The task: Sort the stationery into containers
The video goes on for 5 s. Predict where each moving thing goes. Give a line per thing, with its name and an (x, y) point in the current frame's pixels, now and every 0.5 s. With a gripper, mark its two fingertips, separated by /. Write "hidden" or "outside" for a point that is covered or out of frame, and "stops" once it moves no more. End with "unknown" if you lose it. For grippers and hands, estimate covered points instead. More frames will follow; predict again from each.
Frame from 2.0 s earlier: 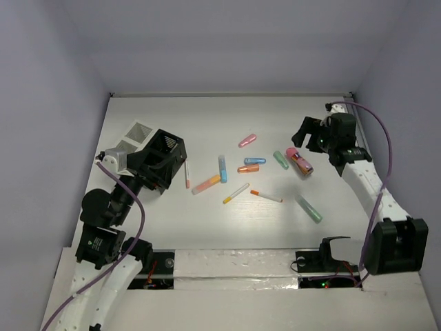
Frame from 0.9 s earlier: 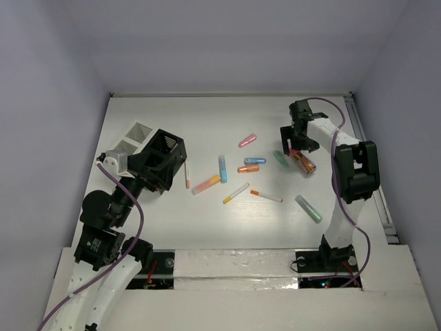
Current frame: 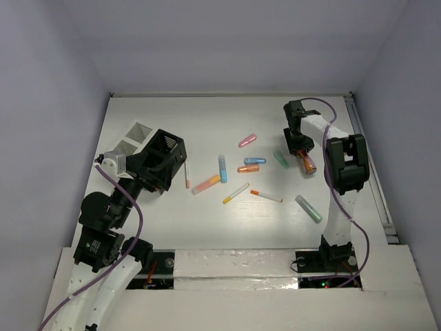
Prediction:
pink-capped clear pencil tube: (306, 160) (278, 136) (217, 114) (165, 110) (147, 113) (145, 123) (140, 132) (136, 135) stops
left gripper: (148, 150)/(172, 157) (146, 150)/(170, 156) (136, 150)/(164, 153) (131, 150)/(160, 152) (131, 150)/(160, 152) (131, 150)/(160, 152) (131, 150)/(160, 152) (131, 150)/(160, 152) (135, 150)/(163, 152) stops
right gripper: (294, 154)/(306, 150) (267, 134)/(280, 129) (211, 110)/(222, 110) (163, 104)/(172, 107) (145, 108)/(154, 112) (142, 118)/(152, 122) (141, 124)/(153, 132) (151, 118)/(164, 128) (203, 141)/(213, 146) (210, 151)/(220, 152) (216, 161)/(226, 158)

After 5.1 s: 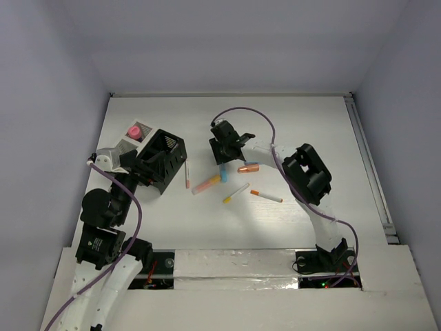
blue highlighter: (223, 169) (227, 168) (217, 143) (160, 129) (145, 134) (135, 138) (130, 143) hidden hidden hidden hidden
left gripper: (136, 150)/(165, 152) (136, 150)/(165, 152) (136, 150)/(165, 152) (130, 152)/(158, 152) (128, 152)/(157, 152) stops
right gripper: (218, 163)/(228, 160) (220, 163)/(230, 159) (210, 136)/(220, 138) (154, 117)/(161, 119) (140, 121)/(148, 125) (130, 125)/(138, 131) (127, 129)/(134, 136) (130, 133)/(139, 142) (145, 145)/(155, 152) (170, 160)/(179, 165) (194, 176)/(203, 178)

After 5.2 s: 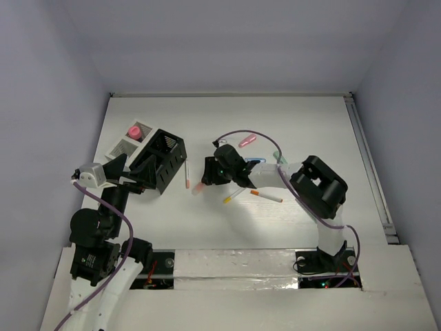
orange highlighter: (205, 183) (202, 179) (202, 179) (202, 181) (203, 184) (201, 184) (196, 183) (200, 181) (196, 168) (170, 143) (151, 143)
right gripper: (203, 182)/(213, 183) (199, 177)/(209, 175) (197, 177)/(208, 172) (200, 180)/(211, 175) (204, 183)/(215, 178) (200, 184)/(211, 180) (192, 182)/(203, 179) (195, 180)/(204, 177) (189, 166)/(198, 164) (163, 138)/(173, 141) (145, 136)/(154, 140)

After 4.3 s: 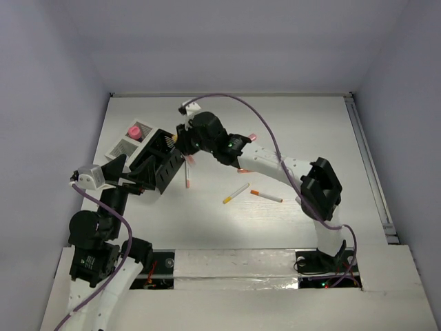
orange highlighter: (184, 150) (159, 143) (140, 143) (125, 143) (129, 142) (132, 148) stops
left gripper: (125, 154)/(154, 155) (125, 154)/(154, 155) (124, 154)/(153, 154) (123, 154)/(152, 154) (123, 154)/(152, 154) (123, 154)/(152, 154) (123, 154)/(152, 154) (125, 156)/(153, 158) (129, 158)/(156, 162) (146, 164)/(170, 169) (209, 174)/(222, 179)
right gripper: (177, 146)/(186, 148) (152, 137)/(162, 140) (133, 135)/(143, 139) (119, 133)/(128, 138) (122, 134)/(132, 139) (129, 138)/(139, 146) (146, 148)/(156, 156) (198, 156)/(209, 163) (254, 166)/(265, 168) (290, 167)/(302, 168) (300, 148)/(312, 158)

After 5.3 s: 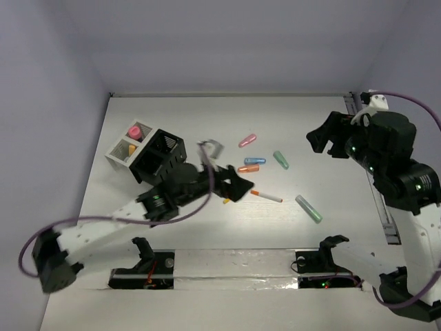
green highlighter: (309, 209) (309, 209) (309, 209) hidden hidden hidden (235, 98) (165, 111) hidden hidden hidden
left gripper: (246, 181)/(254, 185) (292, 181)/(304, 203) (314, 190)/(323, 210) (317, 196)/(321, 211) (311, 201)/(310, 212) (312, 198)/(309, 208) (258, 127)/(263, 133) (158, 105)/(169, 108) (120, 119)/(133, 120) (116, 132)/(131, 130) (114, 140)/(130, 136)
right gripper: (307, 136)/(318, 152) (309, 153)/(329, 178) (305, 163)/(326, 187) (301, 163)/(321, 186) (298, 164)/(318, 186) (311, 166)/(332, 168) (302, 165)/(317, 179) (281, 174)/(294, 196) (274, 181)/(289, 201) (273, 183)/(289, 204) (273, 184)/(289, 205)

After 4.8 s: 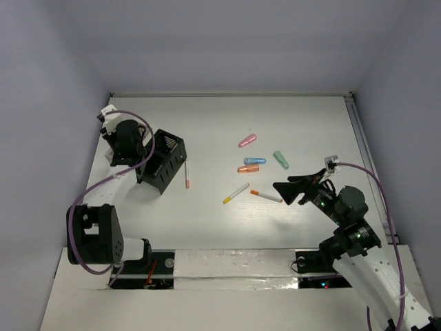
left gripper: (114, 140)/(130, 136) (114, 141)/(130, 137) (113, 141)/(132, 135) (111, 139)/(135, 132) (112, 137)/(138, 131) (114, 135)/(140, 130) (111, 130)/(136, 128) (107, 128)/(132, 126) (108, 129)/(132, 127) (114, 132)/(137, 131) (115, 135)/(139, 134)
right gripper: (273, 184)/(289, 205) (272, 185)/(289, 206) (272, 185)/(288, 206) (271, 185)/(287, 206) (265, 184)/(281, 202) (257, 184)/(272, 198) (252, 184)/(269, 198) (253, 185)/(270, 199) stops

